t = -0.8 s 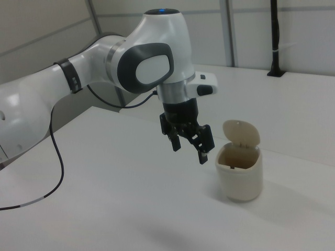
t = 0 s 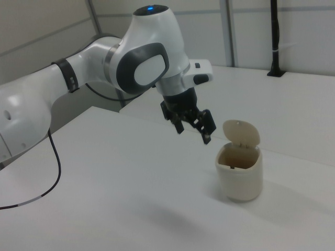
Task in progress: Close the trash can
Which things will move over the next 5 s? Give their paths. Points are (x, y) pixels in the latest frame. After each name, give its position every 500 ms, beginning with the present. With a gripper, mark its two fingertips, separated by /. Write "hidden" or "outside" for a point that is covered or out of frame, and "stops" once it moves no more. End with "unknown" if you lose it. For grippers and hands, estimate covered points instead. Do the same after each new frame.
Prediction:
beige trash can lid: (241, 133) (241, 133) (241, 133) (241, 133) (241, 133) (240, 137) (239, 141) (238, 151) (238, 154) (239, 153) (240, 145)
gripper: (208, 142)/(183, 133) (227, 127)/(204, 119) (241, 117)/(219, 108) (244, 114)/(226, 108) (239, 114)/(234, 112) (249, 119)/(249, 118) (244, 137)/(244, 137) (238, 154)/(237, 154) (237, 162)/(236, 162) (236, 155)/(235, 154) (235, 134)/(219, 130)

